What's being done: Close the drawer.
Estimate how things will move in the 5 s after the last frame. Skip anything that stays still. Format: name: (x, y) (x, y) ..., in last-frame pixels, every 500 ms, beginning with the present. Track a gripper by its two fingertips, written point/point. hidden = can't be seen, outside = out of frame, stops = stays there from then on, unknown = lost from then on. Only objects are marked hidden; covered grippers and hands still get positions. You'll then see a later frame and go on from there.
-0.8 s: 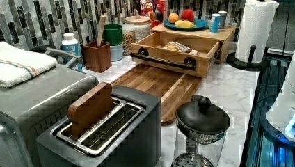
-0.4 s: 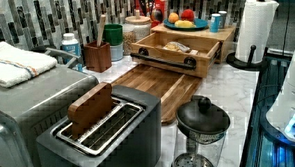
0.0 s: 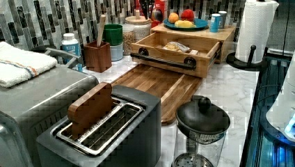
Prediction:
wooden drawer with black handle: (176, 53) (176, 53) (176, 53) (176, 53) (176, 53) (176, 53) (177, 52) (180, 49) (184, 47) (188, 44) (191, 42)
black robot gripper: (147, 19)/(150, 18) (139, 27)/(154, 21) (139, 38)/(153, 31) (136, 50)/(143, 46) (139, 63)/(141, 61) (147, 73)/(149, 71) (159, 72)/(161, 71) (164, 67)/(166, 66) (169, 63)/(170, 62) (171, 61)/(172, 60) (173, 60)/(174, 59)

